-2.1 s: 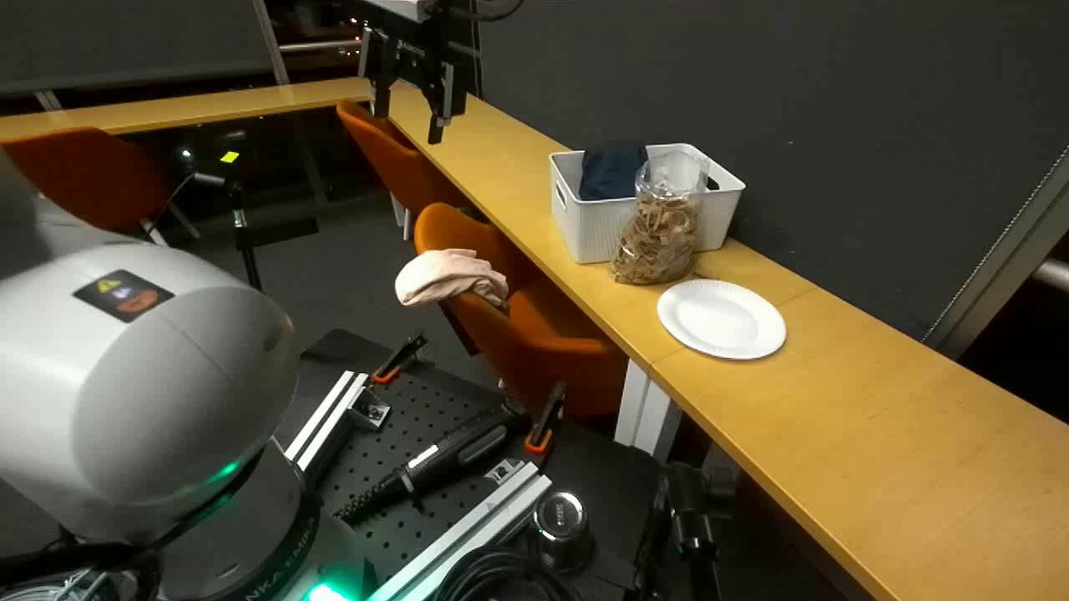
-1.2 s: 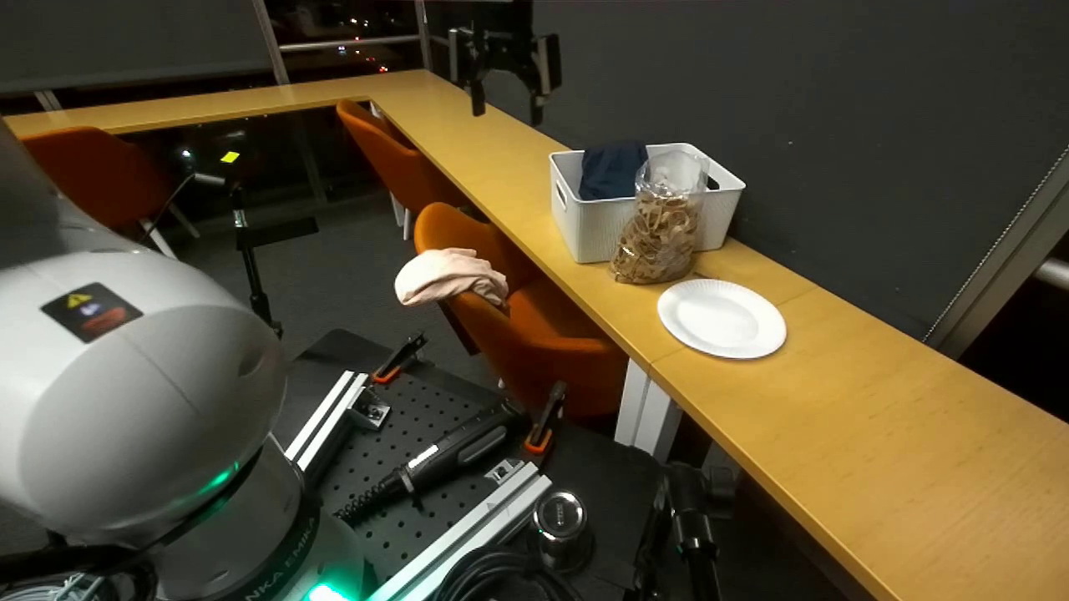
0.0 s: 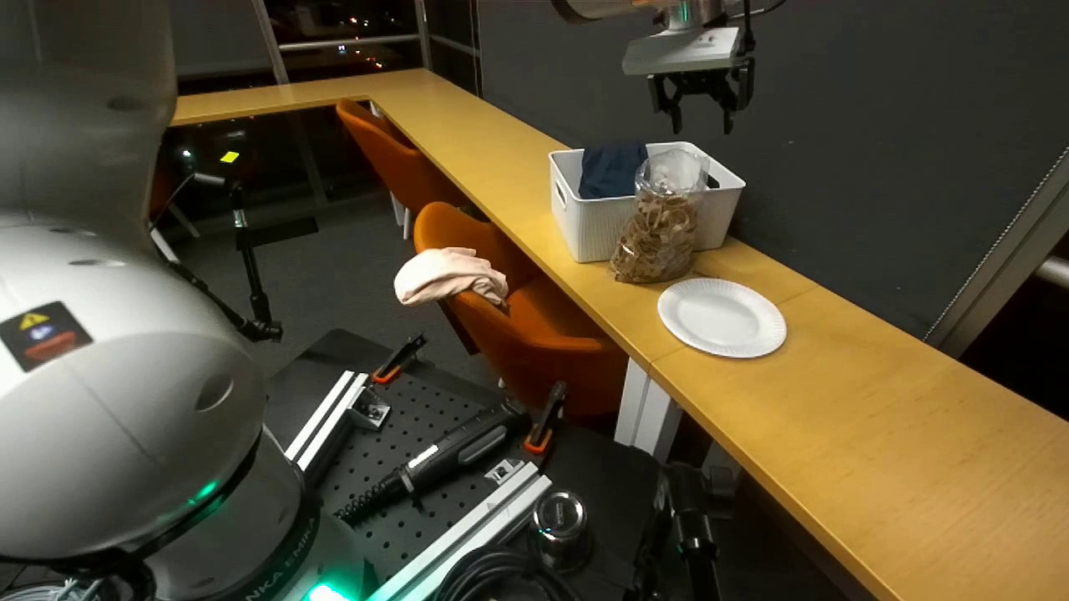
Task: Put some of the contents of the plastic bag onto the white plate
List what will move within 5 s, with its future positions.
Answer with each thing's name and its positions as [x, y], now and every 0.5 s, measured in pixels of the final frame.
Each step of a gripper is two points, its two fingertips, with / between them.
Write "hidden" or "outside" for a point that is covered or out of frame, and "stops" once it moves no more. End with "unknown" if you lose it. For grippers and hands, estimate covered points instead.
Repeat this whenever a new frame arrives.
clump of tan rubber bands: [665, 220] [665, 220] [665, 220] [665, 220] [664, 224] [663, 233] [662, 240] [665, 230] [676, 191] [685, 153] [704, 147]
gripper: [728, 130]/[680, 131] [704, 147]/[689, 147] [672, 170]/[672, 170] [674, 198]/[673, 198] [686, 209]/[663, 205] [686, 221]/[652, 215] [674, 230]/[650, 224] [670, 217]/[666, 216] [688, 176]/[684, 175] [694, 143]/[689, 142] [708, 130]/[702, 129]

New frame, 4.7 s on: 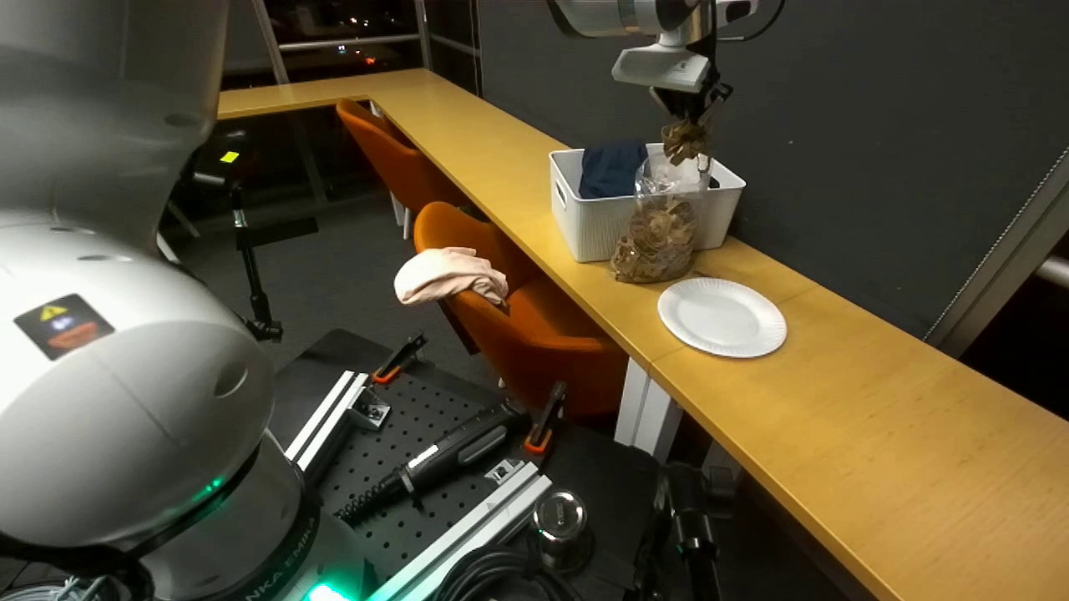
clump of tan rubber bands: [685, 142] [721, 151] [735, 228] [739, 278] [734, 289] [728, 305] [723, 317] stops
tan rubber band: hidden hidden [730, 314] [718, 345] [708, 369] stops
gripper: [695, 137]/[690, 136] [730, 140]/[724, 139] [747, 235]/[742, 233] [753, 279]/[747, 277] [746, 280]/[738, 278] [756, 279]/[724, 271] [769, 270]/[723, 259] [742, 289]/[695, 273] [725, 324]/[680, 302] [723, 352]/[681, 329] [735, 372]/[694, 349]

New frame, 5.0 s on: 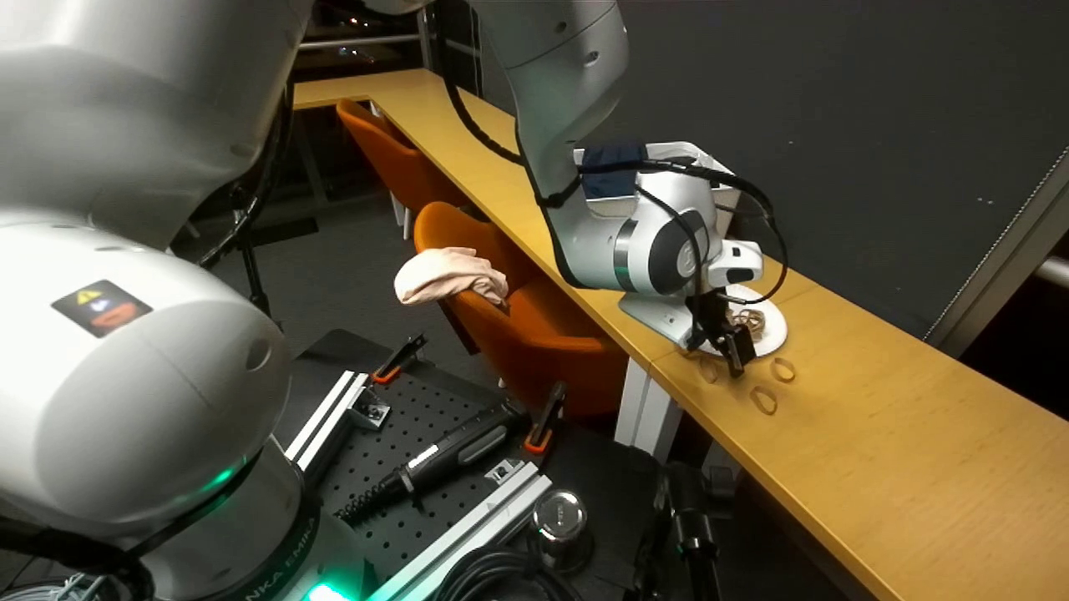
tan rubber band: [708, 369] [708, 369] [708, 369] [702, 364] [694, 357] stops
tan rubber band: [685, 342] [682, 345] [681, 346] [683, 346] [686, 346] [697, 327] [710, 305] [726, 316] [735, 324] stops
gripper: [735, 372]/[694, 349] [730, 370]/[691, 347] [721, 369]/[683, 345] [711, 365]/[682, 346] [694, 355]/[687, 350] [685, 338]/[685, 338] [708, 304]/[707, 303] [742, 295]/[737, 293] [753, 308]/[726, 294] [741, 319]/[700, 298] [711, 344]/[672, 322]

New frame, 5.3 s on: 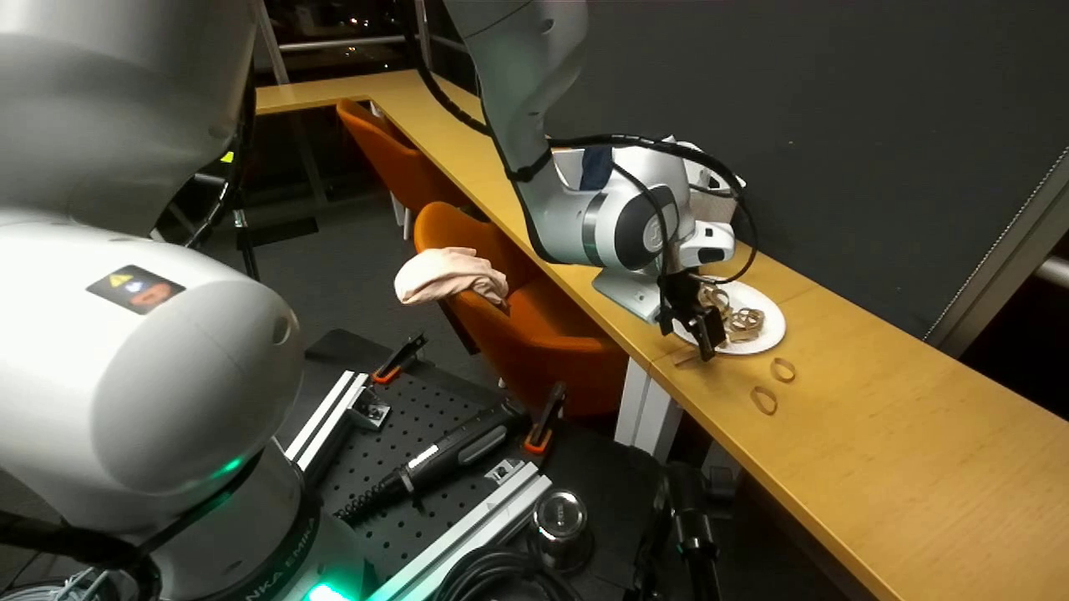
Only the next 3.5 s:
tan rubber band: [688, 359] [689, 359] [693, 367] [713, 355] [732, 342] [746, 336] stops
gripper: [707, 355]/[669, 333] [707, 366]/[678, 348] [702, 368]/[695, 363] [709, 339]/[709, 339] [752, 276]/[751, 276] [779, 266]/[760, 258] [794, 245]/[750, 230] [779, 159]/[725, 153]

